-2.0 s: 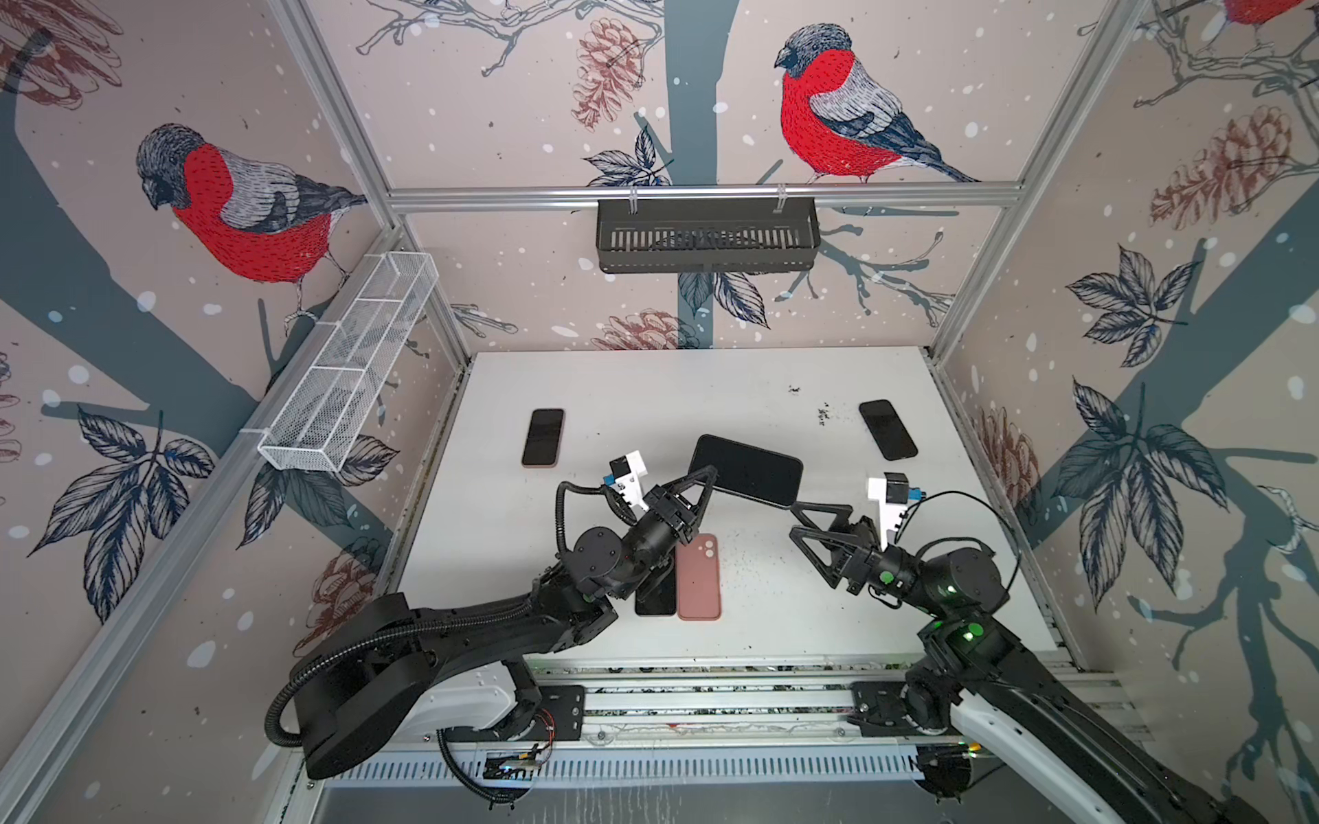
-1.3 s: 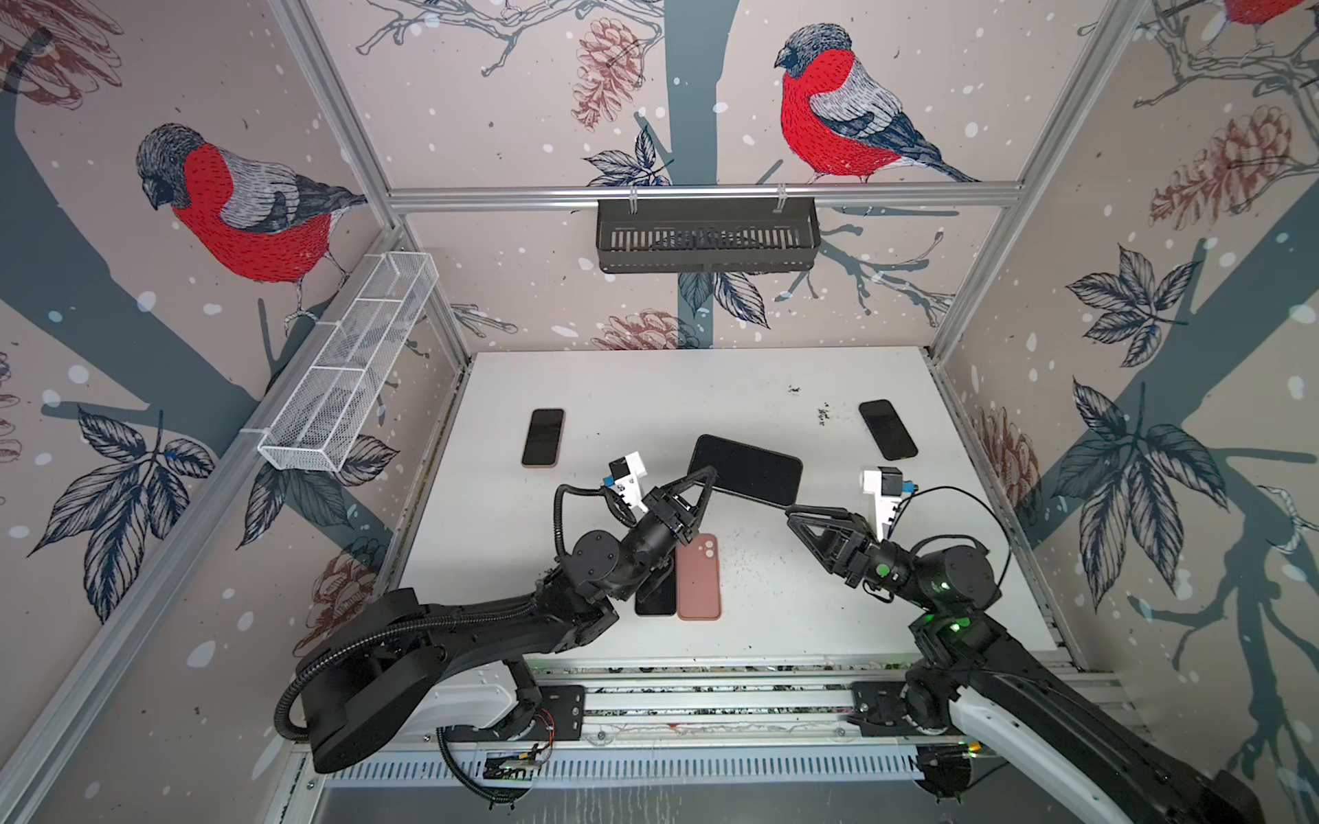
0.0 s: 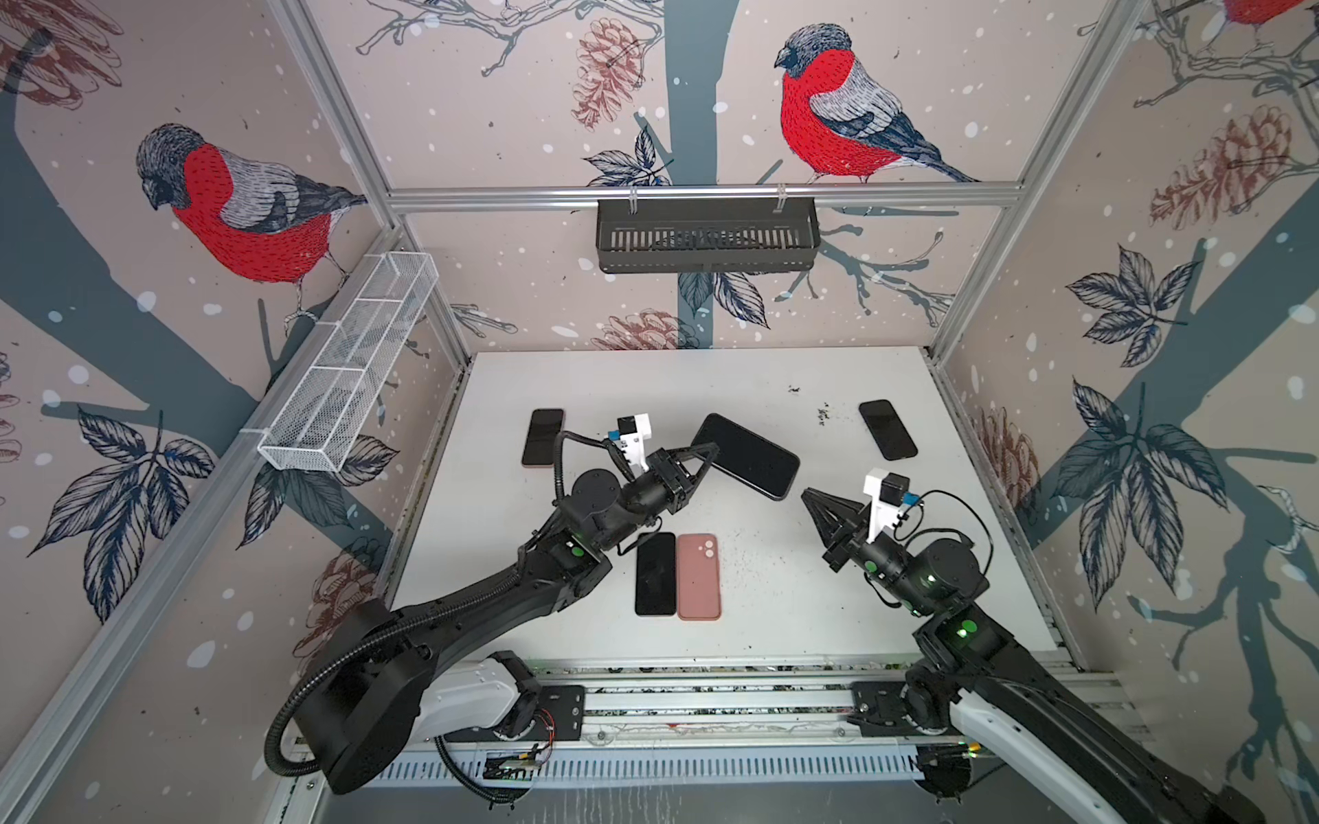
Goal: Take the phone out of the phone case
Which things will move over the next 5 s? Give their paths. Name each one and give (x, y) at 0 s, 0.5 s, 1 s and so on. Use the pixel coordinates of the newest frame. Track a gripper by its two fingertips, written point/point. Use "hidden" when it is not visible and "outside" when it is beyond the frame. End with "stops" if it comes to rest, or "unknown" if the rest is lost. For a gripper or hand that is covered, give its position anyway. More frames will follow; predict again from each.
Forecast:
black phone: (746, 455) (721, 442) (710, 479) (713, 490) (715, 491) (715, 492) (717, 497) (716, 500) (717, 504) (714, 491) (713, 481)
black phone case: (746, 455) (721, 442) (710, 479) (713, 490) (715, 491) (715, 492) (717, 497) (716, 500) (717, 504) (714, 491) (713, 481)
robot's left gripper: (715, 448)/(715, 445) (708, 423)/(711, 424) (701, 460)/(703, 464) (704, 468)/(705, 472) (705, 471)/(707, 475) (705, 471)/(706, 476) (706, 477)/(707, 482) (707, 479)/(708, 484) (717, 478)/(718, 482) (721, 456)/(722, 459) (708, 441)/(709, 444)
robot's right gripper: (804, 494)/(807, 491) (797, 491)/(825, 465) (761, 532)/(774, 495) (746, 552)/(747, 523) (740, 552)/(739, 530) (746, 538)/(747, 514) (741, 537)/(742, 512) (737, 532)/(737, 529) (732, 551)/(732, 546) (734, 529)/(734, 527) (746, 538)/(755, 496)

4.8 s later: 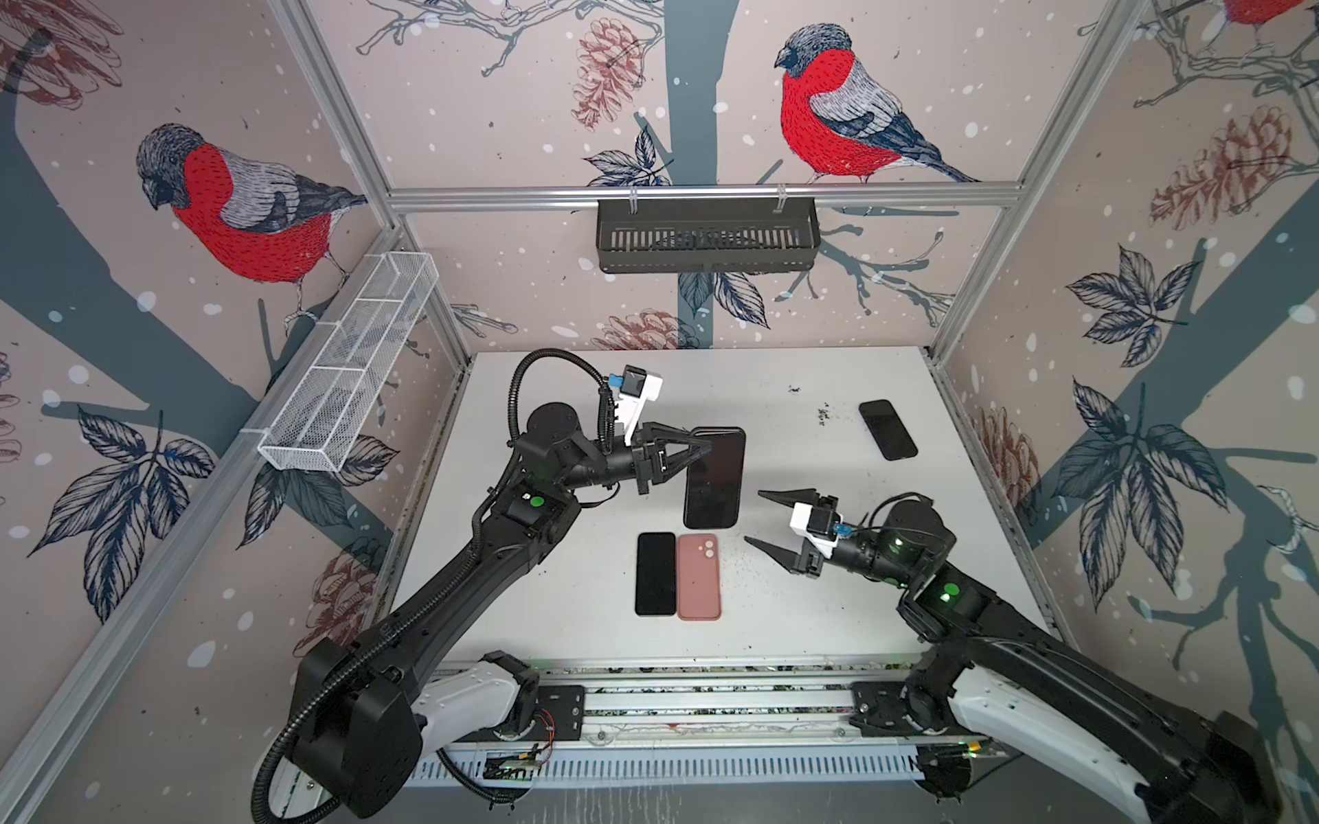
black phone: (713, 478) (713, 486) (713, 486) (714, 482) (716, 478) (717, 474) (734, 486) (723, 476) (732, 482) (735, 484) (744, 487)
black phone case: (713, 478) (713, 486) (713, 486) (714, 482) (716, 478) (717, 474) (734, 486) (723, 476) (732, 482) (735, 484) (744, 487)
robot's left gripper: (708, 441)/(710, 443) (707, 449)/(708, 452) (707, 451)/(707, 454) (711, 457)/(711, 462) (742, 437)/(743, 439) (709, 430)/(710, 429) (708, 449)/(707, 447) (694, 443)/(693, 441) (703, 448)/(702, 446) (707, 449)/(706, 448) (714, 449)/(713, 448)
robot's right gripper: (746, 537)/(759, 495) (737, 544)/(740, 505) (732, 548)/(732, 518) (728, 542)/(728, 538) (727, 529)/(727, 524) (747, 543)/(762, 507) (776, 523)/(779, 511) (773, 540)/(772, 528) (768, 541)/(767, 529) (766, 538)/(766, 527) (772, 529)/(773, 519)

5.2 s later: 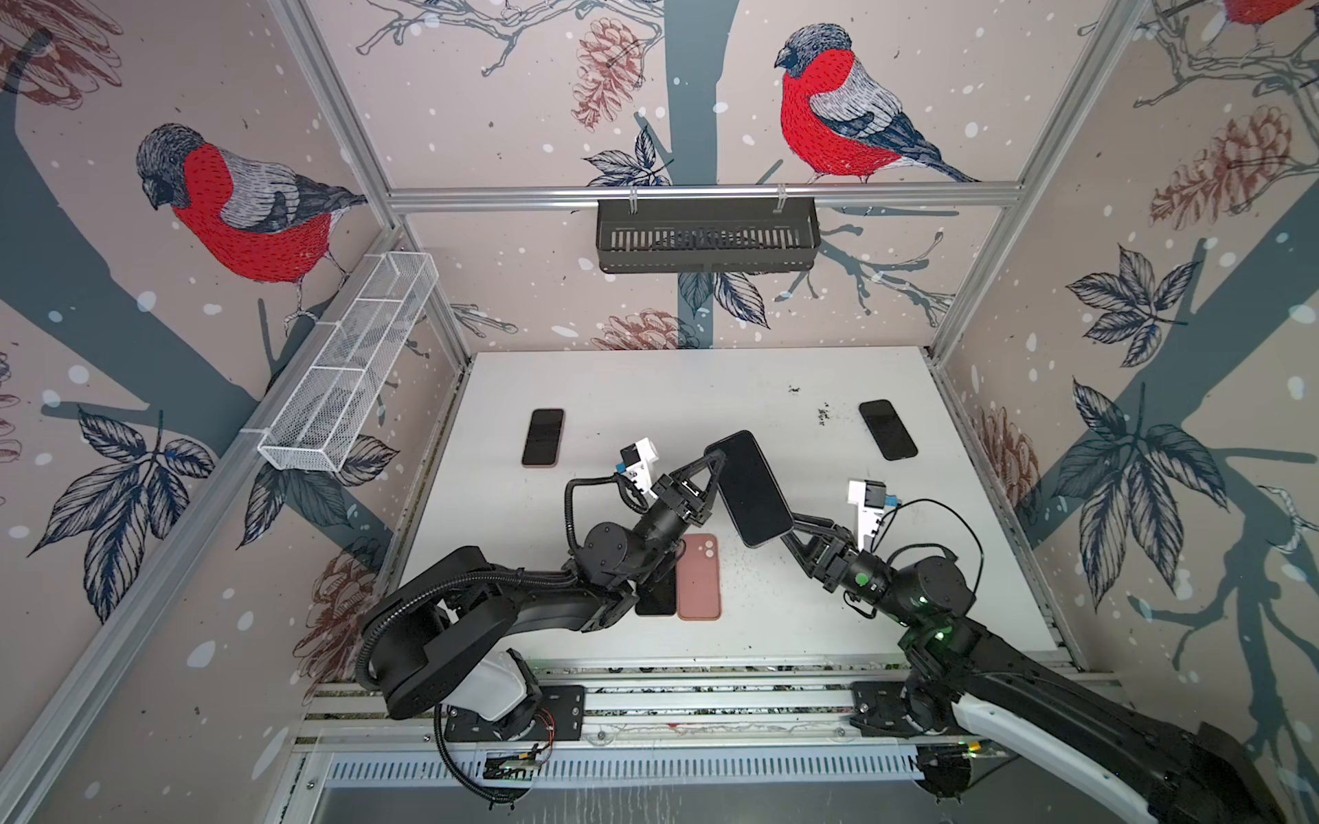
black phone: (748, 488) (761, 504) (785, 522) (794, 526) (795, 527) (795, 525) (799, 520) (781, 527) (775, 556) (761, 569) (750, 569)
black phone case: (748, 488) (761, 504) (786, 524) (795, 528) (795, 529) (797, 528) (801, 526) (818, 523) (816, 527) (814, 529) (804, 534)
robot's left gripper: (725, 455)/(724, 454) (735, 471)/(734, 469) (702, 489)/(708, 469) (764, 499)/(805, 521) (789, 534)/(817, 563) (791, 535)/(804, 547) (793, 527)/(796, 530) (786, 537)/(789, 541) (785, 562)/(787, 565) (772, 576)/(773, 579) (760, 579)/(765, 591)
robot's right gripper: (777, 521)/(777, 514) (782, 514)/(782, 514) (801, 524)/(802, 525) (810, 530)/(811, 531) (809, 532)/(810, 533) (808, 534)/(809, 534) (811, 534)/(812, 535) (838, 535)/(839, 536) (836, 539)/(837, 540) (833, 541)/(834, 542) (824, 544)/(825, 545)

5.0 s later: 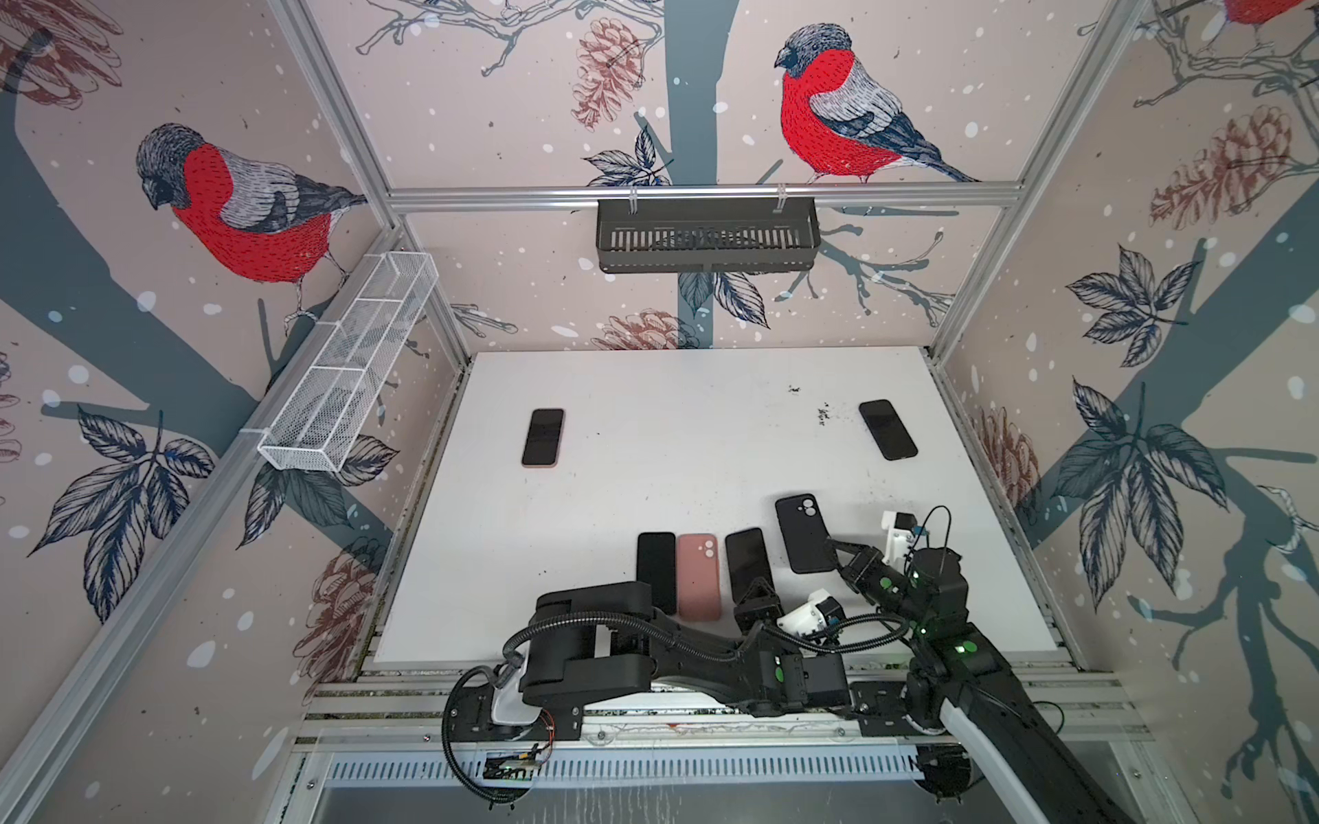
black phone: (750, 569) (746, 572) (746, 574) (746, 575) (746, 575) (746, 575) (746, 575) (742, 575) (719, 576) (692, 583) (692, 583)
black phone case: (804, 534) (796, 537) (790, 554) (787, 560) (786, 560) (790, 564) (797, 570) (783, 575) (761, 578) (736, 585) (736, 585)
black phone: (655, 573) (655, 573) (655, 573) (655, 573) (655, 573) (655, 573) (655, 573) (653, 574) (634, 579) (608, 587) (608, 587)
pink phone case: (699, 577) (699, 577) (699, 577) (699, 577) (699, 577) (699, 577) (699, 577) (696, 577) (678, 578) (651, 585) (651, 585)
robot's left gripper: (760, 579)/(765, 591) (752, 583)/(765, 609) (744, 580)/(777, 622) (697, 577)/(749, 613) (669, 575)/(725, 603) (662, 574)/(720, 600) (652, 572)/(708, 596) (656, 570)/(713, 595) (667, 569)/(724, 595) (675, 569)/(733, 594) (647, 575)/(706, 592)
robot's right gripper: (824, 544)/(825, 545) (816, 549)/(817, 550) (813, 557)/(814, 557) (805, 587)/(806, 588) (806, 566)/(807, 566) (805, 582)/(806, 583) (817, 591)/(818, 592) (800, 593)/(802, 594) (782, 593)/(784, 593) (753, 598)/(758, 599) (750, 591)/(790, 604)

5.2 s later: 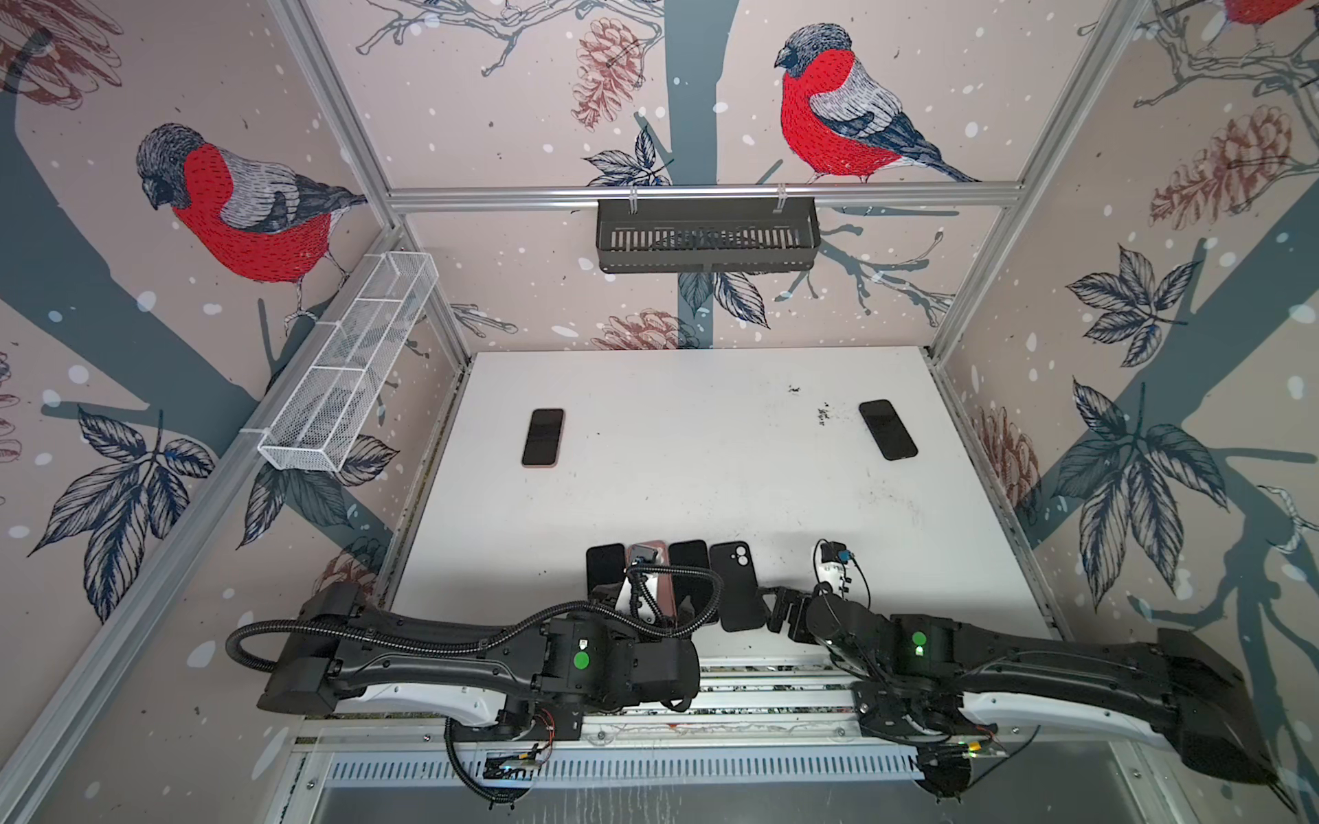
black phone in dark case: (888, 428) (888, 428) (888, 428) (884, 428) (884, 426) (884, 424) (881, 427) (860, 435) (806, 449) (764, 459) (752, 467)
robot's left gripper: (627, 586)/(687, 600) (631, 541)/(686, 544) (594, 464)/(647, 459) (606, 464)/(653, 460) (603, 458)/(650, 453) (610, 457)/(656, 452) (617, 455)/(662, 450) (651, 451)/(690, 444) (699, 449)/(727, 437) (716, 459)/(738, 442) (722, 461)/(733, 450)
robot's right gripper: (759, 593)/(801, 600) (818, 493)/(867, 510) (874, 464)/(926, 477) (873, 455)/(922, 463) (877, 445)/(924, 451) (867, 428)/(909, 433) (867, 429)/(899, 432) (853, 440)/(885, 443) (788, 454)/(815, 452) (752, 465)/(775, 462) (738, 477)/(760, 472)

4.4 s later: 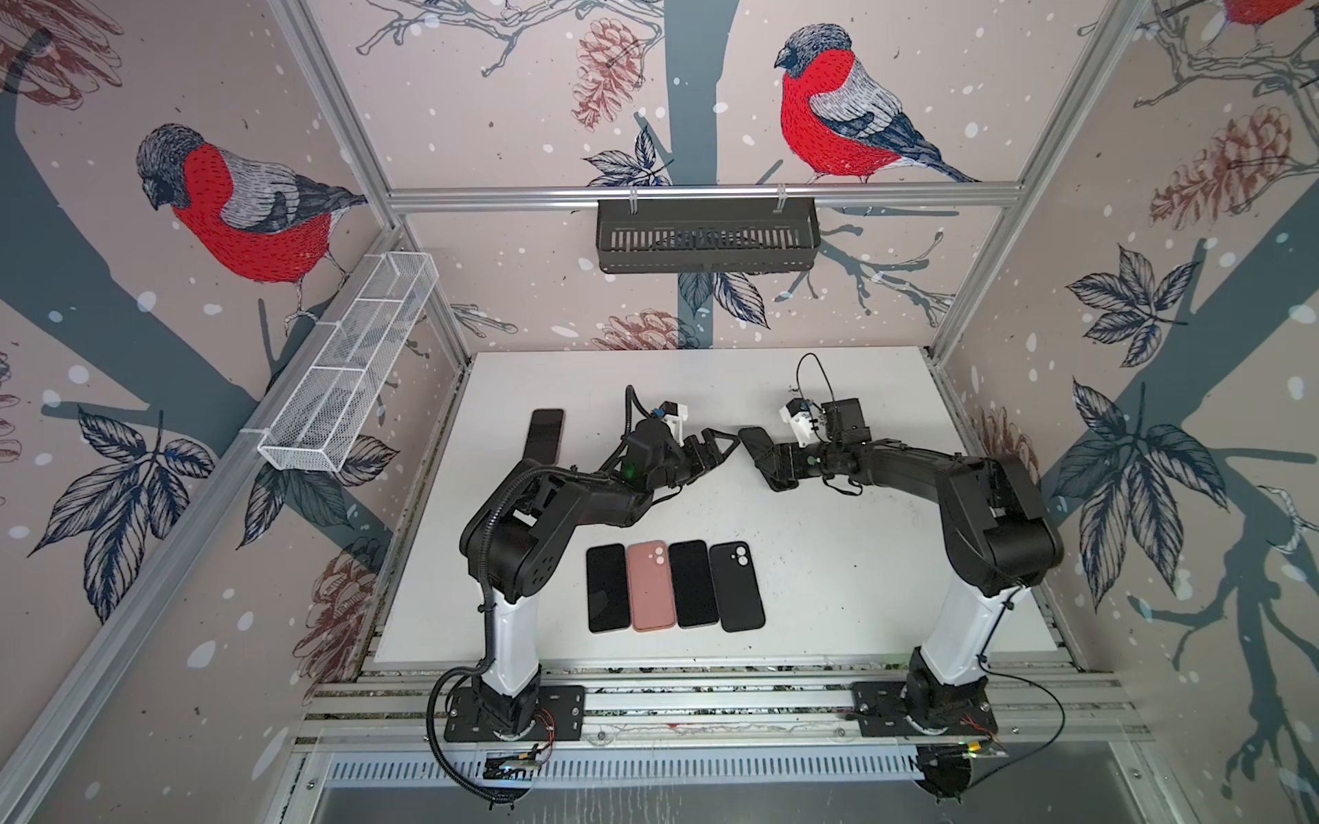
black phone in dark case: (767, 457) (754, 465) (743, 471) (742, 451) (755, 388) (769, 397) (772, 400) (774, 400) (775, 400) (755, 408) (735, 416)
robot's left gripper: (716, 456)/(738, 440) (721, 460)/(734, 448) (730, 455)/(732, 453) (715, 434)/(717, 431) (731, 371)/(731, 369) (746, 381)/(745, 379) (748, 383)/(747, 381) (749, 383)/(748, 381) (750, 380)/(750, 378) (735, 381)/(735, 379) (719, 368)/(721, 369)
robot's right gripper: (756, 463)/(780, 460) (739, 476)/(761, 471) (737, 484)/(759, 476) (772, 463)/(801, 457) (792, 465)/(805, 455) (783, 454)/(785, 448) (778, 449)/(778, 446) (777, 450)/(777, 449) (778, 449)/(781, 447) (803, 449)/(837, 437) (794, 442)/(825, 420)

